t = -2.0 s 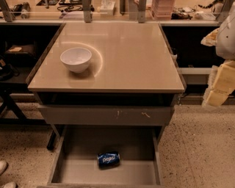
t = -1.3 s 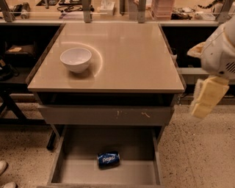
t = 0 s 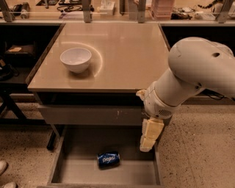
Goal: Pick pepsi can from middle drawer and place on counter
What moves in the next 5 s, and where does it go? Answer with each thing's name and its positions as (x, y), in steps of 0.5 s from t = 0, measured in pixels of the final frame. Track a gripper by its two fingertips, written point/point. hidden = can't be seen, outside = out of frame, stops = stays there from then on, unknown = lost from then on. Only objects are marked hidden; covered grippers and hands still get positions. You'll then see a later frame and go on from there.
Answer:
robot gripper: (137, 94)/(144, 150) (124, 105)/(129, 160) (112, 115)/(115, 168) (113, 115)/(115, 167) (111, 122)/(115, 172) (110, 131)/(114, 178) (111, 134)/(114, 180) (111, 135)/(115, 178) (112, 135)/(117, 175) (112, 136)/(117, 176) (111, 138)/(115, 178)

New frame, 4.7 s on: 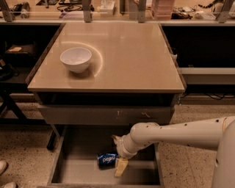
blue pepsi can: (109, 159) (109, 159) (109, 159) (108, 160) (107, 161) (107, 162) (109, 161) (113, 157) (119, 153) (124, 150) (131, 146)
robot gripper: (112, 136)/(117, 176) (110, 139)/(115, 179) (108, 142)/(112, 181) (107, 146)/(110, 180) (106, 151)/(107, 174) (106, 154)/(106, 170) (108, 152)/(108, 169) (112, 149)/(112, 165) (118, 145)/(118, 162) (124, 141)/(124, 159) (131, 137)/(130, 156)

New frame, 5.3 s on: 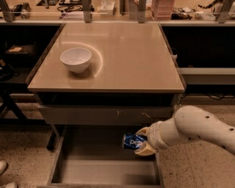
blue pepsi can: (136, 142) (136, 138) (138, 134) (144, 124) (148, 109) (150, 91) (149, 77) (146, 69) (143, 64) (139, 64) (138, 65)
robot gripper: (136, 134)/(135, 153) (137, 128)/(136, 148) (139, 125)/(138, 145) (144, 114)/(144, 135) (148, 98)/(148, 121) (152, 80)/(150, 104) (152, 65)/(149, 89) (148, 57)/(146, 80) (143, 54)/(141, 74) (139, 54)/(137, 73) (137, 55)/(135, 74)

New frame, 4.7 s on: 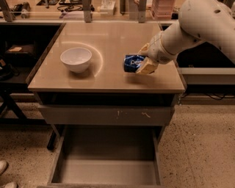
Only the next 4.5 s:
blue pepsi can: (138, 64) (138, 66) (137, 67) (137, 68) (137, 68) (137, 68) stops
robot gripper: (138, 54)/(136, 73) (137, 56)/(135, 74) (136, 57)/(134, 75) (136, 58)/(134, 76) (136, 58)/(134, 76) (136, 58)/(133, 78) (138, 52)/(137, 84) (149, 40)/(148, 86) (177, 25)/(169, 76) (195, 15)/(183, 69)

